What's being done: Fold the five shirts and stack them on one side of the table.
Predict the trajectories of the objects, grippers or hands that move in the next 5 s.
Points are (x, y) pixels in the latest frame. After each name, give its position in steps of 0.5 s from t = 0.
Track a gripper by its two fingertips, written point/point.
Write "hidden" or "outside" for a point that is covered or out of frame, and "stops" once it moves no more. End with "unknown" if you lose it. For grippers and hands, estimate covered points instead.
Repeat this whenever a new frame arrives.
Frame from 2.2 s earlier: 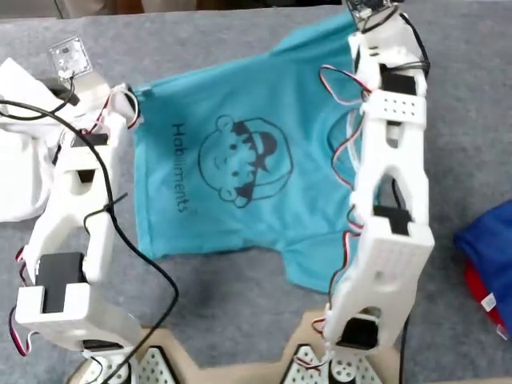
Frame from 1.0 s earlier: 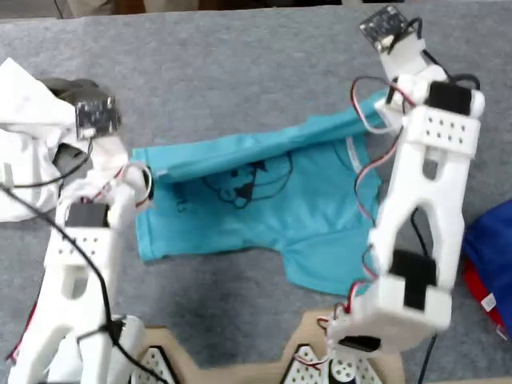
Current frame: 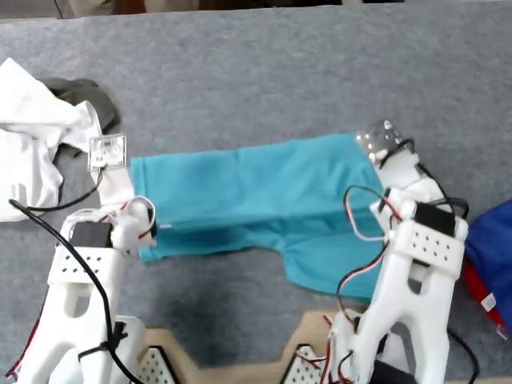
left gripper: (145, 231)/(150, 231) (146, 232)/(150, 232) (145, 239)/(150, 239) (147, 243)/(152, 243) (149, 246)/(154, 247) (149, 248)/(159, 250) (137, 234)/(158, 234) (144, 216)/(163, 212) (160, 212)/(171, 208) stops
right gripper: (386, 214)/(390, 211) (387, 225)/(392, 222) (386, 228)/(391, 225) (386, 239)/(390, 236) (385, 250)/(389, 247) (382, 260)/(390, 254) (372, 254)/(388, 240) (344, 234)/(362, 219) (326, 223)/(344, 209) (322, 230)/(341, 215) (322, 219)/(341, 204)

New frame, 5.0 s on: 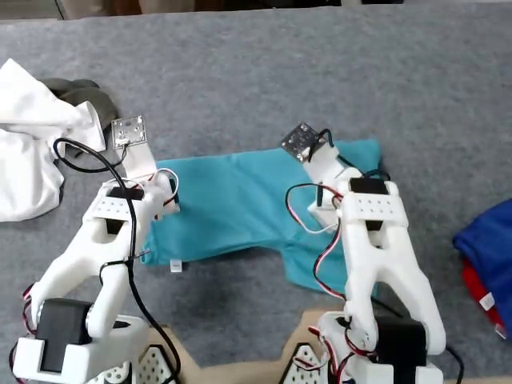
right gripper: (322, 219)/(341, 204) (325, 225)/(335, 214) (327, 226)/(335, 216) (329, 227)/(336, 219) (330, 233)/(336, 226) (326, 264)/(335, 249) (323, 258)/(336, 239) (321, 263)/(333, 245) (321, 262)/(327, 251) (312, 257)/(316, 251) (313, 260)/(316, 254)

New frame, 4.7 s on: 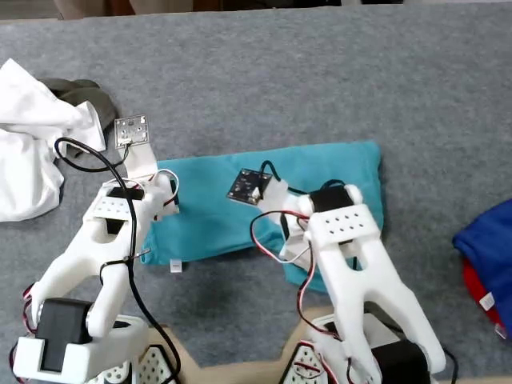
left gripper: (161, 213)/(171, 209) (161, 213)/(171, 209) (161, 213)/(171, 209) (161, 213)/(171, 209) (161, 213)/(171, 209) (152, 203)/(162, 199) (142, 192)/(151, 188) (139, 184)/(148, 180) (142, 185)/(151, 181) (138, 180)/(147, 177) (143, 182)/(152, 179)
right gripper: (306, 255)/(310, 249) (317, 264)/(321, 258) (328, 273)/(331, 266) (334, 258)/(340, 245) (344, 254)/(349, 244) (354, 229)/(359, 220) (364, 198)/(369, 190) (363, 169)/(369, 162) (359, 169)/(364, 163) (369, 163)/(374, 157) (366, 163)/(372, 157)

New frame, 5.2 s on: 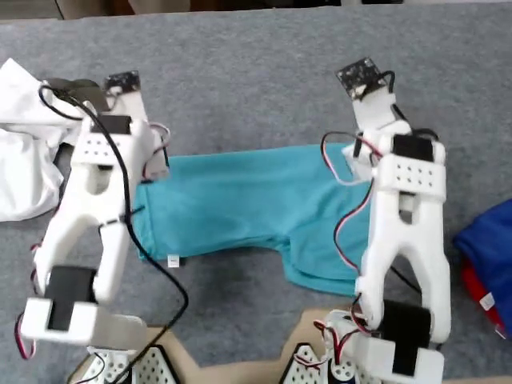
left gripper: (147, 183)/(156, 182) (153, 238)/(162, 238) (145, 242)/(154, 242) (138, 243)/(147, 243) (136, 229)/(145, 228) (137, 190)/(146, 189) (130, 177)/(139, 174) (127, 176)/(136, 174) (128, 198)/(137, 198) (134, 238)/(144, 238) (131, 247)/(141, 248)
right gripper: (362, 165)/(369, 159) (364, 197)/(370, 191) (361, 211)/(368, 206) (359, 222)/(365, 216) (358, 207)/(365, 201) (359, 166)/(365, 160) (351, 157)/(358, 151) (356, 151)/(362, 145) (348, 160)/(354, 155) (351, 207)/(358, 201) (363, 226)/(369, 221)

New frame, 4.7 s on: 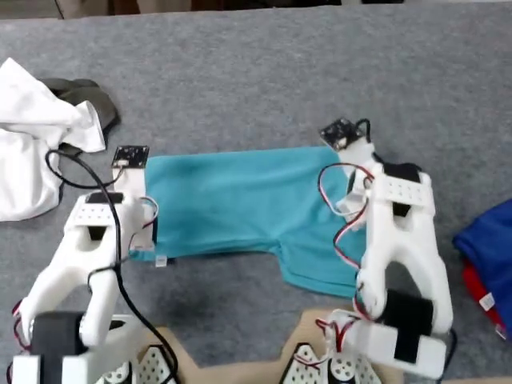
left gripper: (135, 249)/(145, 250) (129, 246)/(138, 247) (125, 238)/(135, 239) (123, 241)/(133, 242) (126, 249)/(136, 250) (136, 248)/(145, 248) (143, 246)/(153, 245) stops
right gripper: (355, 222)/(362, 216) (368, 230)/(374, 224) (368, 227)/(374, 221) (357, 268)/(362, 260) (349, 288)/(353, 277) (341, 296)/(343, 280) (335, 297)/(337, 285) (338, 296)/(339, 287) (335, 286)/(338, 273) (333, 289)/(336, 276) (333, 290)/(335, 281)

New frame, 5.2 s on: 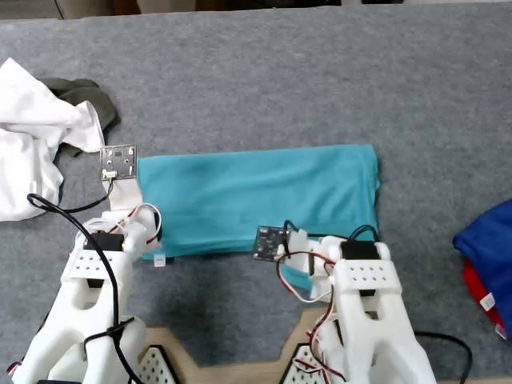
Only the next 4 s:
right gripper: (333, 289)/(334, 282) (335, 288)/(337, 282) (337, 288)/(340, 282) (339, 287)/(341, 280) (341, 285)/(343, 279) (341, 288)/(344, 278) (340, 294)/(344, 277) (338, 296)/(341, 277) (334, 293)/(337, 274)

